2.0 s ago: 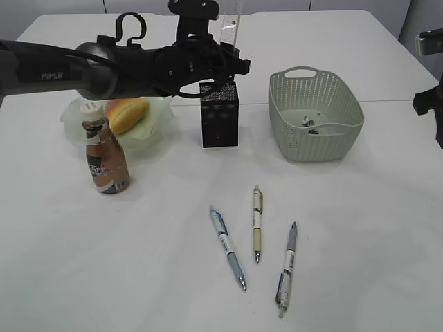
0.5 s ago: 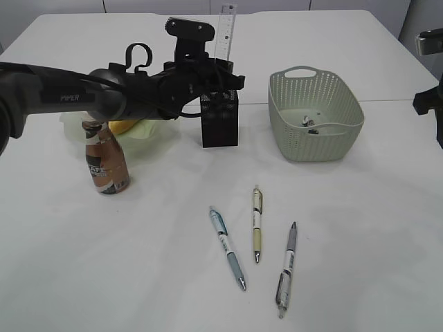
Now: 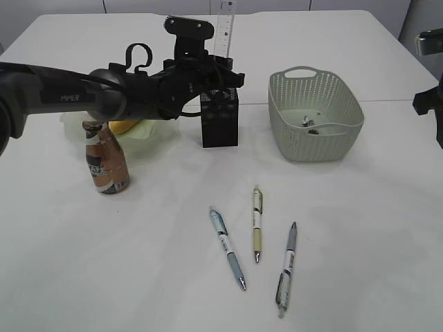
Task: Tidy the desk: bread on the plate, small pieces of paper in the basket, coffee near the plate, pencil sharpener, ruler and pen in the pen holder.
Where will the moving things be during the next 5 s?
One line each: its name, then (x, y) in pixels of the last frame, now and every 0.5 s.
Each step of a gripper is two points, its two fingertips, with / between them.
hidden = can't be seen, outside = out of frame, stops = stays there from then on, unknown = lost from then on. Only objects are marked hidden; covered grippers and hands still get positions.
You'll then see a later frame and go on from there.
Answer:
clear plastic ruler: (222, 43) (222, 41) (222, 42) (223, 46) (221, 70) (219, 99) stops
robot's left gripper: (231, 62)/(244, 64) (231, 61)/(244, 63) (231, 61)/(244, 63) (231, 62)/(245, 65) (229, 65)/(247, 68) (228, 65)/(249, 69) (229, 55)/(251, 59) (198, 50)/(221, 59) (93, 49)/(124, 55) outside outside
robot's right gripper: outside outside outside outside outside outside outside (441, 144)/outside (419, 124)/outside (408, 100)/(440, 105) (383, 84)/(415, 90)

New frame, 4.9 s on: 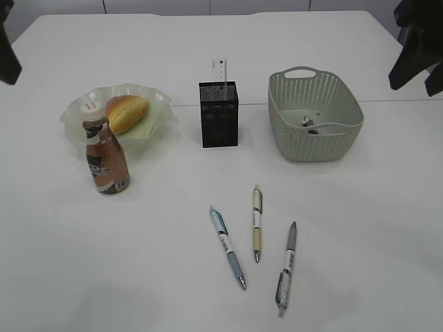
robot's left gripper: outside/(20, 74) outside outside outside stops
robot's right gripper: (393, 84)/(425, 90) (372, 85)/(406, 94) (329, 115)/(362, 122) (296, 123)/(327, 132) (261, 158)/(289, 163) (242, 180)/(269, 181) (253, 213)/(280, 213) (247, 216)/(273, 216) (246, 216)/(271, 217) (246, 223)/(272, 223) (245, 218)/(271, 218)

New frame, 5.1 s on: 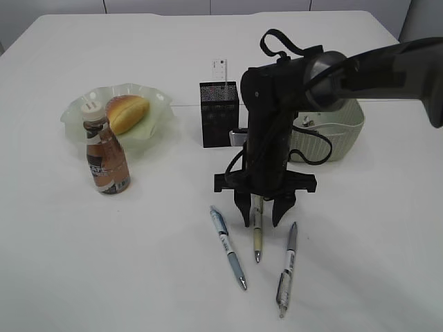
yellow pen: (258, 223) (258, 223) (260, 223) (260, 221) (255, 174) (247, 132) (238, 96) (227, 55) (220, 41) (216, 57) (219, 59)
robot's right gripper: (247, 223)/(272, 223) (249, 228)/(274, 227) (256, 227)/(265, 226) (257, 224)/(262, 224) (241, 178)/(245, 177) (255, 116)/(260, 115) (231, 104)/(235, 102) (223, 47)/(228, 45) (212, 45)/(216, 44) (214, 64)/(218, 63) (217, 64)/(222, 63)

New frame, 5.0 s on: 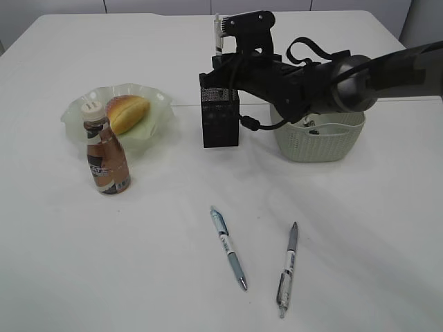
yellow pen: (219, 59) (216, 107) stops
robot's right gripper: (217, 64)/(222, 63) (212, 71)/(230, 67) (223, 61)/(243, 57) (233, 114)/(258, 111) (235, 171)/(262, 167) (222, 215)/(248, 210) (204, 225)/(231, 218) (211, 235)/(236, 227) (214, 243)/(239, 236) (217, 244)/(242, 237) (220, 245)/(245, 236)

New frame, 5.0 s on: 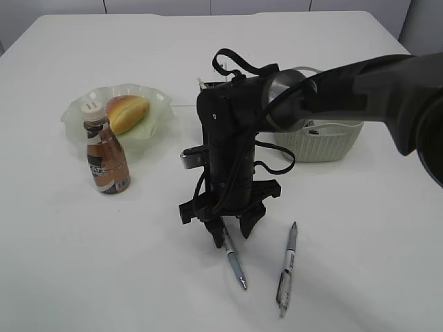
light blue pen: (228, 248) (225, 230) (221, 213) (226, 184) (239, 158) (217, 109) (233, 51) (228, 31) (219, 42) (217, 59) (217, 66)
robot's right gripper: (220, 245)/(245, 236) (230, 240)/(235, 239) (216, 212)/(221, 211) (222, 184)/(226, 182) (231, 154)/(236, 152) (208, 122)/(213, 119) (237, 36)/(241, 35) (225, 31)/(229, 30) (215, 45)/(219, 44) (214, 55)/(218, 54) (215, 62)/(219, 61)

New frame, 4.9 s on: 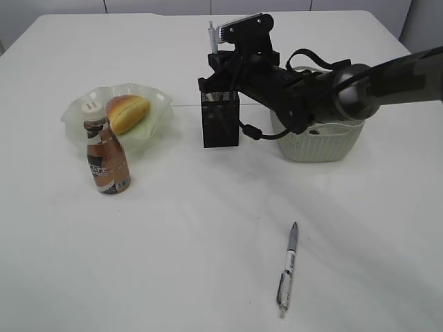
light blue pen: (217, 66) (219, 69) (219, 93) (219, 106) stops
robot's right gripper: (214, 61)/(218, 60) (215, 65)/(223, 63) (214, 70)/(228, 65) (237, 55)/(253, 51) (287, 47)/(308, 48) (303, 127)/(325, 129) (286, 180)/(306, 183) (281, 190)/(301, 192) (299, 215)/(320, 215) (300, 232)/(322, 236) (282, 218)/(307, 225)

